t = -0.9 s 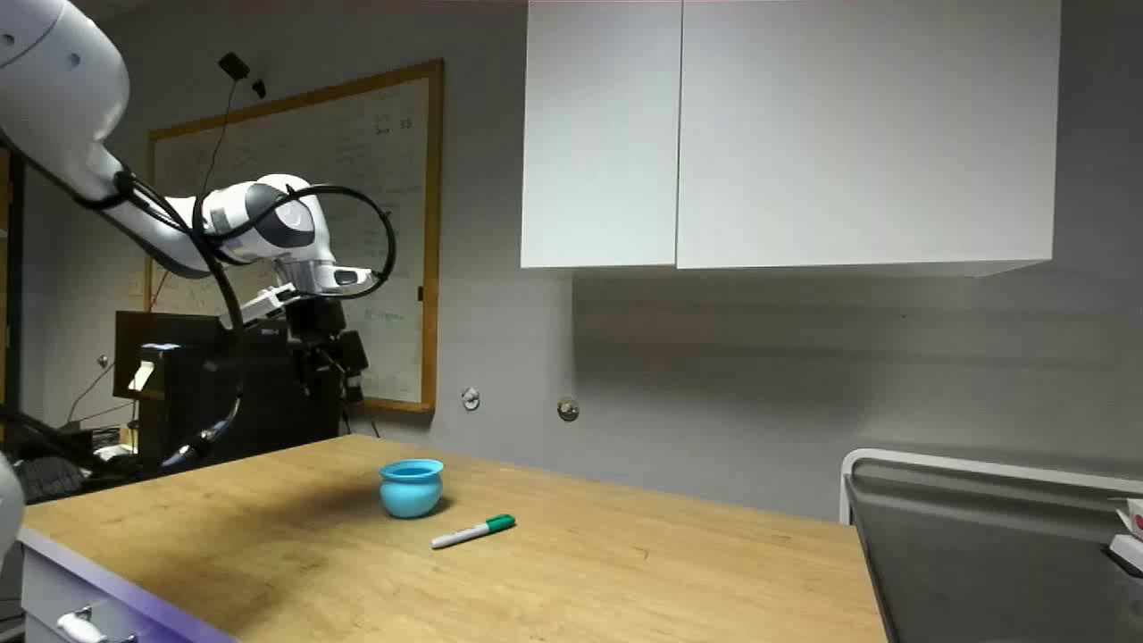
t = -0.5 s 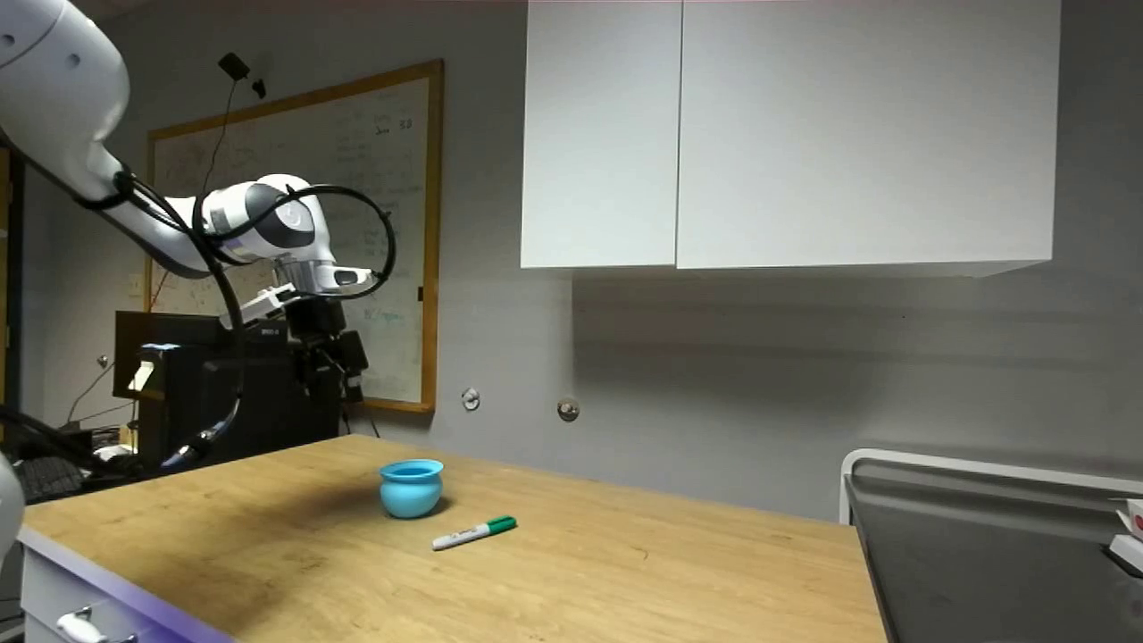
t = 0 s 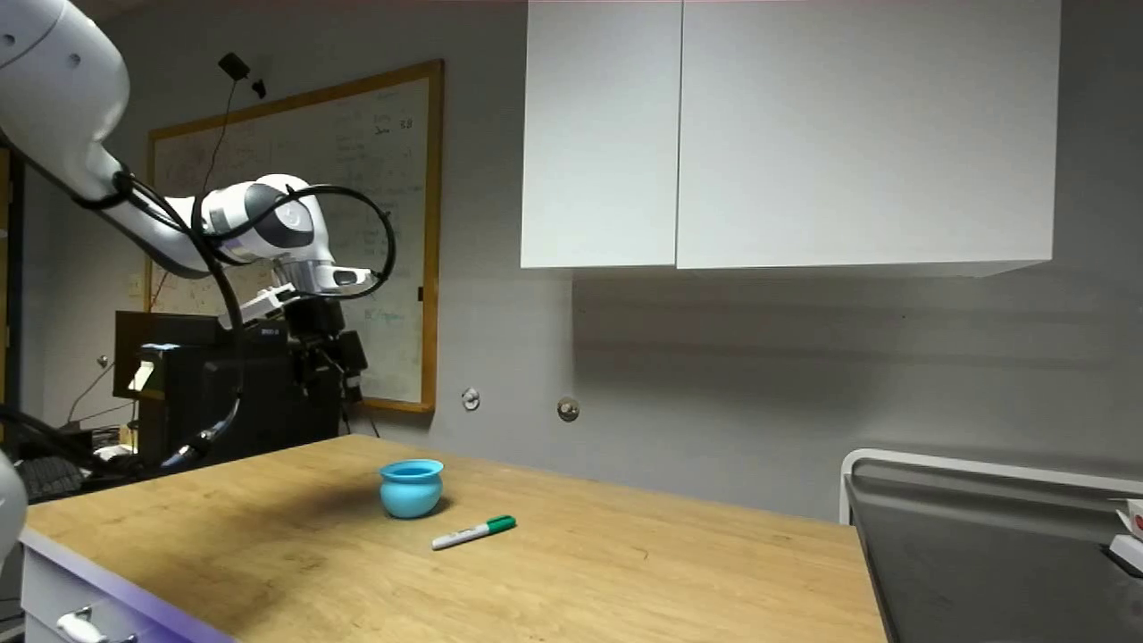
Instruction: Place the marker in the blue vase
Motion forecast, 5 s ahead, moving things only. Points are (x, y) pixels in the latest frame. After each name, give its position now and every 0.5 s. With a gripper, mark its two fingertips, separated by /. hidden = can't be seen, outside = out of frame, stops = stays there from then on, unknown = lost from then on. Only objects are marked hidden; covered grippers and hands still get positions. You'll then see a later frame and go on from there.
marker with green cap: (473, 532) (473, 532) (473, 532) (473, 532) (473, 532) (473, 532) (473, 532) (473, 532) (474, 521) (476, 500) (475, 467)
gripper: (355, 402)/(321, 409) (342, 409)/(302, 422) (387, 408)/(348, 422) (434, 436)/(396, 440) (456, 468)/(420, 465) (474, 481)/(437, 477) (499, 507)/(461, 501) (496, 542)/(465, 534) (489, 533)/(477, 531) (491, 522)/(482, 520) (504, 461)/(496, 462)

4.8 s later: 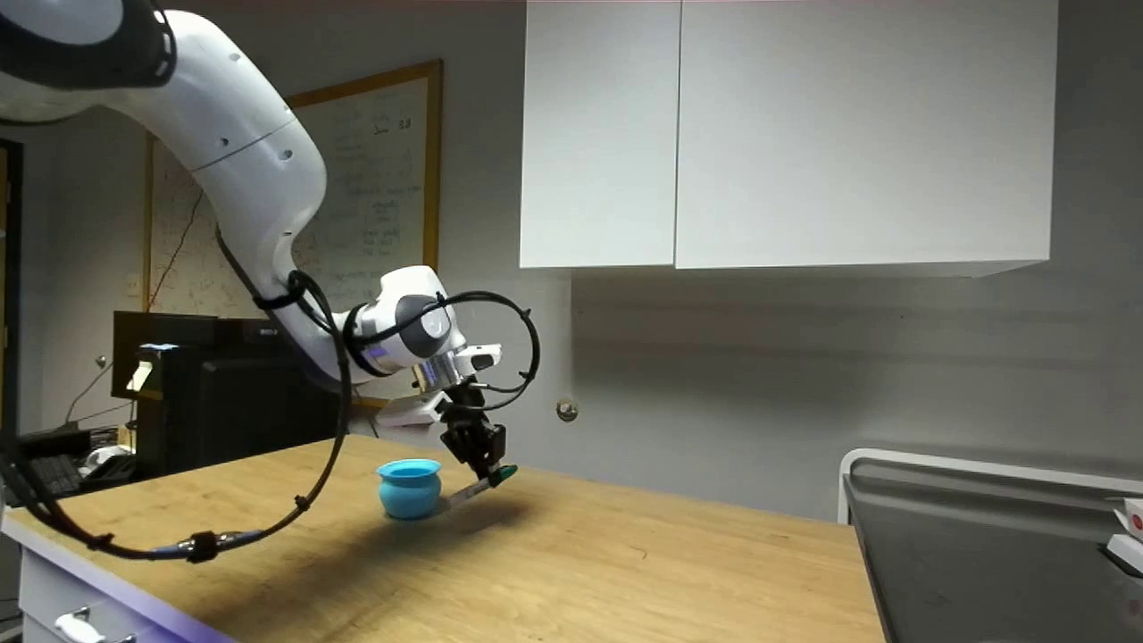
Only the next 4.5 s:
marker with green cap: (477, 488) (472, 436) (466, 392) (453, 400) (439, 408) (433, 419) (434, 431) (436, 443) (432, 446) (419, 472)
gripper: (499, 488)/(490, 488) (500, 424)/(494, 426) (480, 382)/(476, 383) (457, 374)/(455, 375) (444, 390)/(441, 392) (442, 414)/(439, 415) (444, 423)/(441, 424) (446, 436)/(444, 437) stops

